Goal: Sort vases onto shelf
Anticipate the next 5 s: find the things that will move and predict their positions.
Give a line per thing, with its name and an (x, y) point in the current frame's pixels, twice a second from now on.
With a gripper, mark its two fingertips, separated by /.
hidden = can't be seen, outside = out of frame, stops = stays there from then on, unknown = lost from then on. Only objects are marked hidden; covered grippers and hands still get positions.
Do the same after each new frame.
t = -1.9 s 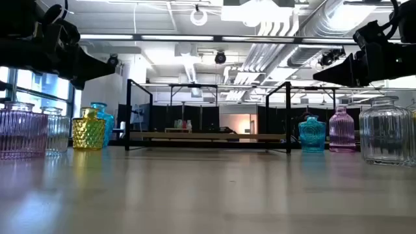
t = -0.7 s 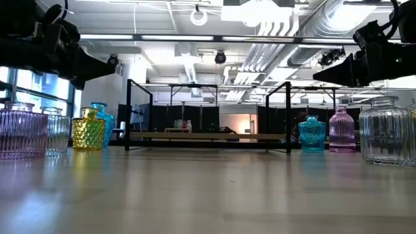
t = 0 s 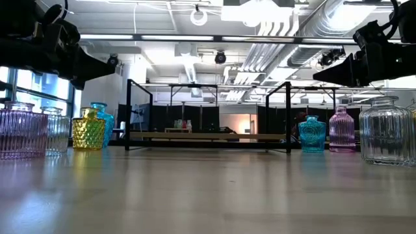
robot's left gripper: (115, 71)/(115, 71) (113, 49)/(113, 49) (116, 16)/(116, 16) (143, 19)/(143, 19) (186, 59)/(186, 59) (204, 85)/(204, 85) (235, 82)/(235, 82) (207, 103)/(207, 103) (123, 89)/(123, 89) (70, 76)/(64, 71) outside

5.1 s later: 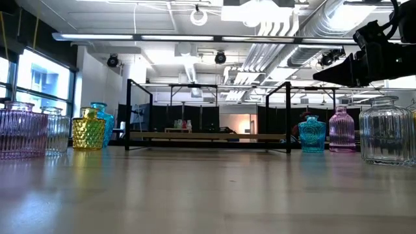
robot's left gripper: outside outside outside outside outside outside (13, 26)/(13, 25) (155, 53)/(155, 52) (194, 73)/(194, 73) (185, 88)/(185, 87) (185, 88)/(185, 88)

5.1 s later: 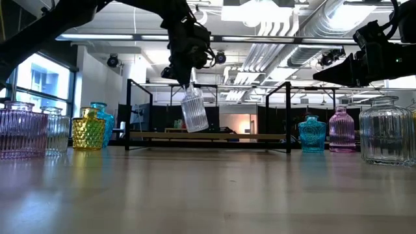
clear ribbed glass vase: (194, 110) (188, 111) (191, 112) (191, 112) (199, 113) (209, 113) (217, 114) (224, 114) (233, 114) stops
robot's left gripper: (185, 88)/(186, 88) (187, 89)/(190, 87) (192, 75)/(194, 73) (184, 78)/(184, 78) (184, 103)/(184, 103) (196, 103)/(196, 103) (208, 102)/(208, 102) (218, 102)/(218, 102) (227, 98)/(227, 98) (230, 100)/(230, 100) (233, 102)/(233, 102)

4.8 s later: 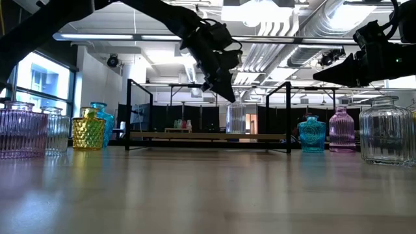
clear ribbed glass vase: (236, 114) (236, 114) (236, 114) (239, 115) (241, 116) (243, 116) stops
robot's left gripper: (233, 101)/(233, 101) (231, 104)/(231, 104) (225, 107)/(225, 107) (228, 109)/(228, 109) (232, 105)/(232, 105) (237, 105)/(237, 105) (240, 106)/(240, 106) (241, 104)/(241, 104) (258, 94)/(258, 94) (273, 85)/(273, 85) (254, 64)/(254, 64)

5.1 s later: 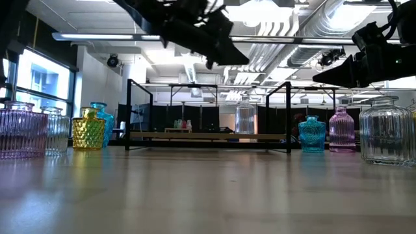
robot's left gripper: (248, 60)/(248, 60) (226, 53)/(226, 53) (213, 39)/(213, 39) (189, 48)/(189, 48) (188, 49)/(188, 49) (187, 48)/(187, 48) (187, 45)/(187, 45) stops
robot's right gripper: (314, 80)/(314, 80) (314, 80)/(314, 80) (314, 80)/(314, 80) (313, 79)/(313, 79) (314, 78)/(314, 78) (315, 44)/(315, 44) (309, 35)/(309, 35) (331, 36)/(331, 37) outside outside outside

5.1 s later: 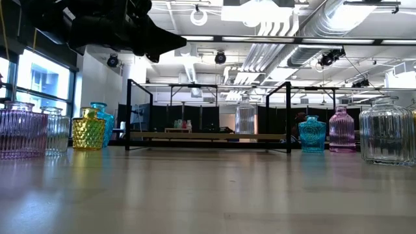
amber ribbed glass vase: hidden hidden hidden hidden hidden hidden hidden (369, 45) (256, 117) (246, 128) (247, 128)
robot's left gripper: (187, 42)/(187, 42) (186, 44)/(186, 44) (186, 44)/(186, 44) (186, 45)/(186, 45) (186, 45)/(186, 45) (186, 45)/(186, 45) (185, 47)/(185, 47) (188, 46)/(188, 46) (186, 55)/(186, 55) (186, 59)/(186, 59) (186, 59)/(186, 59)
robot's right gripper: outside outside outside outside outside outside outside (369, 17)/(369, 17) (263, 93)/(263, 93) (250, 106)/(250, 106) (247, 108)/(246, 109)

